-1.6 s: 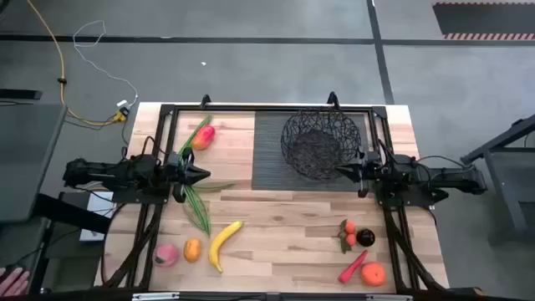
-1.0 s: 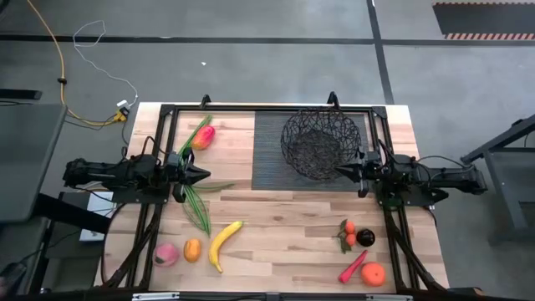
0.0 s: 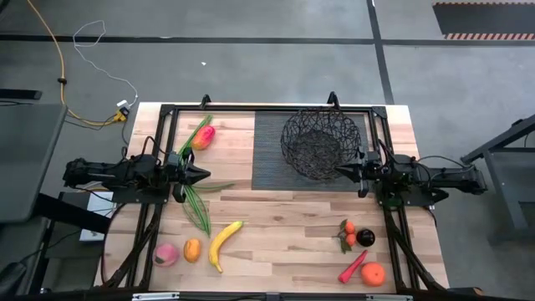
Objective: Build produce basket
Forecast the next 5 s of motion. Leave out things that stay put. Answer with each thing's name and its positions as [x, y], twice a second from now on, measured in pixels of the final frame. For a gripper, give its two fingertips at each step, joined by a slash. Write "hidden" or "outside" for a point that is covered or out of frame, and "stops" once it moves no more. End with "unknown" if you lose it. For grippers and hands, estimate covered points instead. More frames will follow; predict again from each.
robot's left gripper: [210, 175]/[210, 175] [210, 175]/[210, 175] [210, 175]/[210, 175] [210, 175]/[210, 175] [210, 175]/[210, 175] [210, 174]/[210, 174] [206, 165]/[206, 165] [205, 153]/[205, 153] [207, 148]/[207, 148] stops
robot's right gripper: [335, 168]/[335, 168] [335, 168]/[335, 168] [335, 168]/[335, 168] [344, 156]/[344, 156] [342, 157]/[342, 156] [321, 166]/[321, 165] [320, 163]/[320, 163] [321, 160]/[321, 160] [321, 155]/[321, 155] [328, 199]/[329, 191] [336, 234]/[335, 220]

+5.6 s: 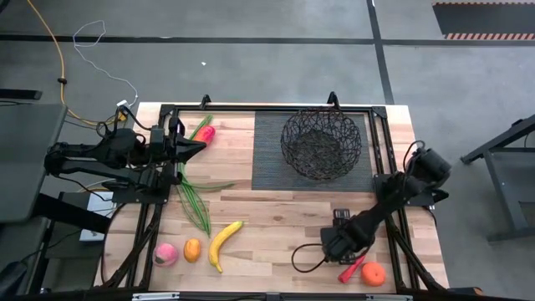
small orange fruits with leaves: hidden hidden hidden [310, 217] [288, 178] [293, 159] [306, 147] [318, 135] stops
dark round fruit: [365, 237] [368, 238] [373, 237] stops
robot's left gripper: [207, 145]/[207, 145] [207, 144]/[207, 144] [207, 144]/[207, 144] [207, 144]/[207, 144] [215, 154]/[215, 154] [215, 154]/[215, 154] [215, 154]/[215, 154] [215, 153]/[215, 153] stops
robot's right gripper: [338, 246]/[336, 232] [337, 239]/[337, 236] [334, 237]/[334, 237] [302, 216]/[302, 216] [281, 163]/[281, 163] [295, 154]/[295, 154] [296, 155]/[296, 155] [316, 126]/[316, 126] [311, 130]/[311, 130] [308, 130]/[308, 129] [305, 130]/[314, 124]

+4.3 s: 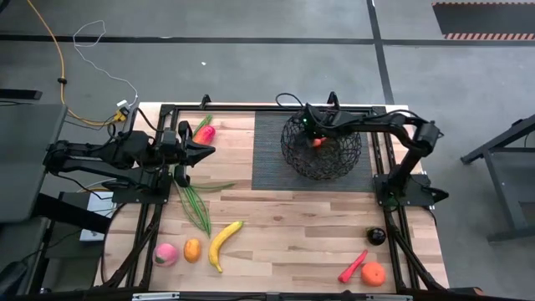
robot's left gripper: [215, 150]/[215, 150] [215, 150]/[215, 150] [215, 150]/[215, 150] [215, 149]/[215, 149] [215, 149]/[215, 149] [215, 149]/[215, 149] [215, 149]/[215, 149] [216, 151]/[216, 151] [217, 150]/[217, 159] [216, 146]/[217, 162] [225, 184]/[226, 199]
robot's right gripper: [307, 130]/[307, 130] [306, 131]/[311, 129] [307, 128]/[318, 120] [293, 151]/[299, 137] [291, 164]/[294, 149] [291, 169]/[293, 152] [291, 169]/[292, 155] [291, 168]/[291, 167] stops

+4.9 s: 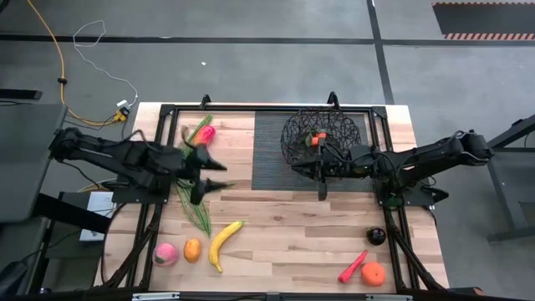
yellow banana: [221, 243] [220, 243] [220, 243] [219, 242] [217, 240] [216, 238] [232, 190] [239, 157] [247, 153] [257, 154] [263, 156]
robot's left gripper: [227, 173]/[227, 188] [223, 218]/[227, 232] [221, 225]/[228, 238] [218, 226]/[224, 239] [219, 227]/[221, 234] [222, 227]/[224, 233] [242, 184]/[243, 190] [240, 130]/[242, 139] [268, 145]/[268, 154] [269, 139]/[269, 148] [269, 140]/[269, 149]
robot's right gripper: [292, 167]/[292, 167] [292, 167]/[292, 167] [292, 168]/[292, 168] [292, 166]/[292, 166] [292, 163]/[292, 163] [292, 163]/[292, 163] [291, 165]/[291, 165] [292, 162]/[292, 162] [292, 164]/[292, 164] [292, 162]/[292, 162] [291, 159]/[291, 152]

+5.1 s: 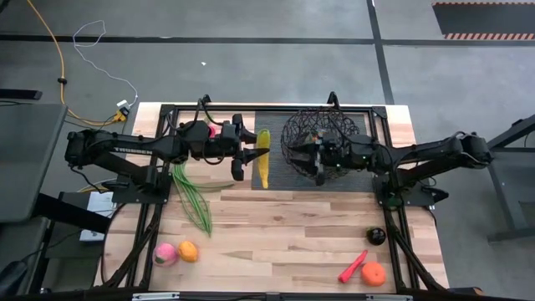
yellow banana: [263, 156] [263, 156] [262, 156] [262, 157] [262, 157] [268, 155] [274, 152] [309, 146] [320, 144] [325, 127] [335, 134]
robot's left gripper: [269, 140]/[269, 149] [269, 140]/[269, 149] [269, 139]/[269, 148] [269, 140]/[269, 149] [269, 140]/[269, 149] [268, 137]/[269, 153] [238, 129]/[240, 149] [215, 128]/[216, 146] [217, 135]/[216, 153] stops
robot's right gripper: [289, 159]/[290, 149] [265, 167]/[267, 151] [255, 166]/[257, 151] [256, 161]/[256, 155] [256, 161]/[256, 156] [256, 162]/[256, 157] [269, 152]/[270, 147] [305, 147]/[307, 141] [311, 144]/[312, 139] [324, 130]/[328, 126] [335, 140]/[340, 137]

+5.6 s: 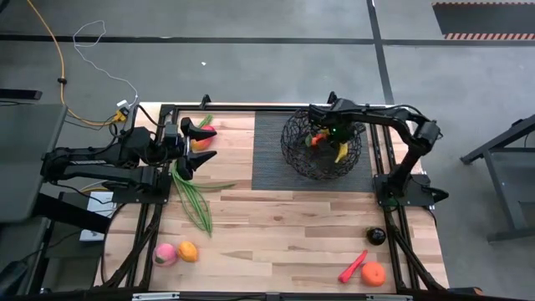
robot's right gripper: [339, 145]/[344, 143] [337, 146]/[343, 143] [335, 148]/[346, 142] [333, 146]/[345, 139] [320, 132]/[331, 125] [321, 140]/[324, 126] [320, 145]/[323, 130] [320, 159]/[322, 147] [344, 234]/[340, 219] [360, 268]/[352, 251] [358, 280]/[350, 265]

